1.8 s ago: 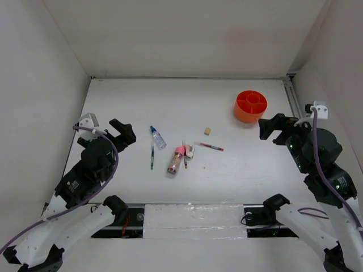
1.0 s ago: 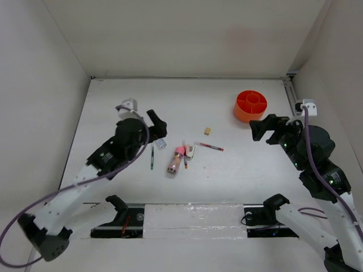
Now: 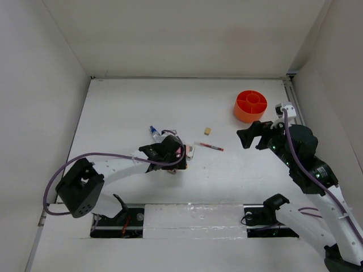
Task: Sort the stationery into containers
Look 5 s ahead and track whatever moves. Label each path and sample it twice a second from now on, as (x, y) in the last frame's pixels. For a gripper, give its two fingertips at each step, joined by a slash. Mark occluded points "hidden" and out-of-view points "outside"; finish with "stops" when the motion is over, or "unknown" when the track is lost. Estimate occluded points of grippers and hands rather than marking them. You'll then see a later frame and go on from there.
clear tube with pink cap: (176, 160) (176, 160) (175, 160) hidden (195, 126) (200, 125) (201, 124) (206, 116) (237, 91) (253, 88) (256, 91)
robot's left gripper: (163, 165)/(183, 165) (162, 165)/(182, 166) (165, 164)/(175, 164) (166, 164)/(176, 164) (184, 138)/(193, 140) (196, 130)/(204, 134) (198, 132)/(206, 136) (184, 127)/(204, 132) (146, 140)/(169, 138) (141, 143)/(165, 142) (142, 143)/(166, 142)
robot's right gripper: (238, 130)/(257, 127) (236, 130)/(255, 127) (235, 130)/(254, 127) (229, 130)/(247, 125) (211, 124)/(224, 120) (198, 121)/(208, 118) (198, 116)/(202, 115) (199, 108)/(205, 107) (241, 77)/(250, 78) (250, 75)/(259, 75) (253, 79)/(261, 79)

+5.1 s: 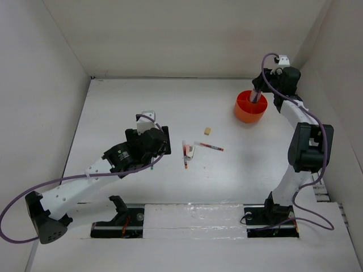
clear tube with pink cap: (256, 92) (254, 103) stops
small tan eraser: (208, 131) (208, 131) (208, 131) (208, 131) (208, 131) (208, 131) hidden hidden hidden hidden (220, 130)
robot's right gripper: (253, 81)/(261, 81) (248, 85)/(263, 84) (230, 77)/(249, 75) (207, 107)/(225, 108) (202, 118)/(213, 119) (202, 126)/(212, 127) (204, 127)/(213, 128) (205, 128)/(215, 129) (208, 128)/(215, 129) (213, 129)/(214, 129) (220, 119)/(222, 119)

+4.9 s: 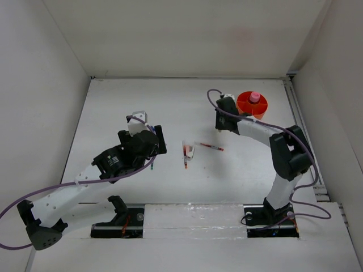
robot's right gripper: (219, 125)/(221, 125) (243, 78)/(244, 77) (259, 66)/(260, 66) (262, 73)/(263, 72) (261, 81)/(262, 81) (258, 89)/(259, 88) (258, 91)/(260, 90) (256, 93)/(260, 92) (261, 85)/(265, 84) (248, 73)/(263, 72) (226, 92)/(247, 87)

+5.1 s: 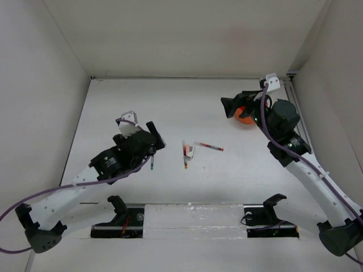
green pen: (152, 156) (152, 156) (152, 156) (154, 156) (156, 155) (174, 145) (183, 134) (182, 131) (182, 129) (200, 114) (231, 89)
robot's left gripper: (138, 144)/(160, 136) (142, 154)/(160, 147) (149, 160)/(160, 157) (153, 158)/(155, 157) (153, 161)/(153, 161) (167, 149)/(168, 148) (183, 141)/(184, 141) (182, 138)/(183, 138) (178, 137)/(180, 138) (161, 135)/(184, 137) (143, 147)/(167, 145)
robot's right gripper: (222, 97)/(242, 91) (216, 107)/(235, 100) (214, 111)/(232, 103) (219, 109)/(238, 101) (218, 108)/(236, 100) (192, 116)/(205, 109) (177, 123)/(189, 116) (176, 123)/(179, 121) (174, 124)/(175, 123) (185, 112)/(186, 112) (229, 78)/(231, 77)

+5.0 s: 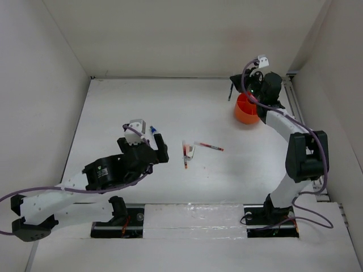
green pen: (232, 88) (248, 80) (246, 84) (249, 86) (247, 92) (242, 101) (242, 101) hidden hidden hidden hidden
robot's left gripper: (142, 147)/(166, 146) (146, 148)/(169, 148) (147, 149)/(170, 150) (147, 149)/(170, 150) (146, 148)/(169, 149) (145, 148)/(168, 149) (157, 149)/(180, 148) (173, 157)/(194, 157) (174, 159)/(190, 159) (180, 161)/(188, 161) (184, 160)/(185, 160)
robot's right gripper: (231, 77)/(232, 76) (248, 69)/(249, 69) (246, 74)/(247, 73) (249, 75)/(251, 74) (247, 77)/(251, 76) (245, 78)/(252, 75) (226, 71)/(245, 65) (229, 100)/(250, 94) (223, 104)/(243, 97) stops

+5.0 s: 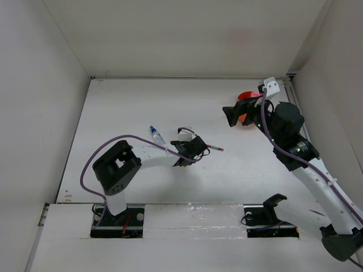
orange pen: (184, 154) (181, 150) (186, 136) (188, 129) (186, 129) (212, 97) (244, 87) (244, 88) (245, 92) (243, 99) (243, 101)
robot's left gripper: (184, 160)/(185, 160) (179, 161)/(180, 161) (184, 141)/(185, 142) (186, 140)/(187, 141) (177, 139)/(195, 143) (164, 144)/(187, 146) (138, 149)/(158, 151) (147, 151)/(167, 157) (145, 151)/(164, 158) stops
robot's right gripper: (224, 106)/(244, 99) (214, 108)/(231, 99) (192, 119)/(203, 109) (178, 127)/(187, 118) (177, 124)/(178, 123) (205, 89)/(206, 87) (240, 75)/(241, 74) (240, 75)/(241, 75) (239, 78)/(240, 77) (237, 81)/(243, 78) (235, 79)/(245, 74)

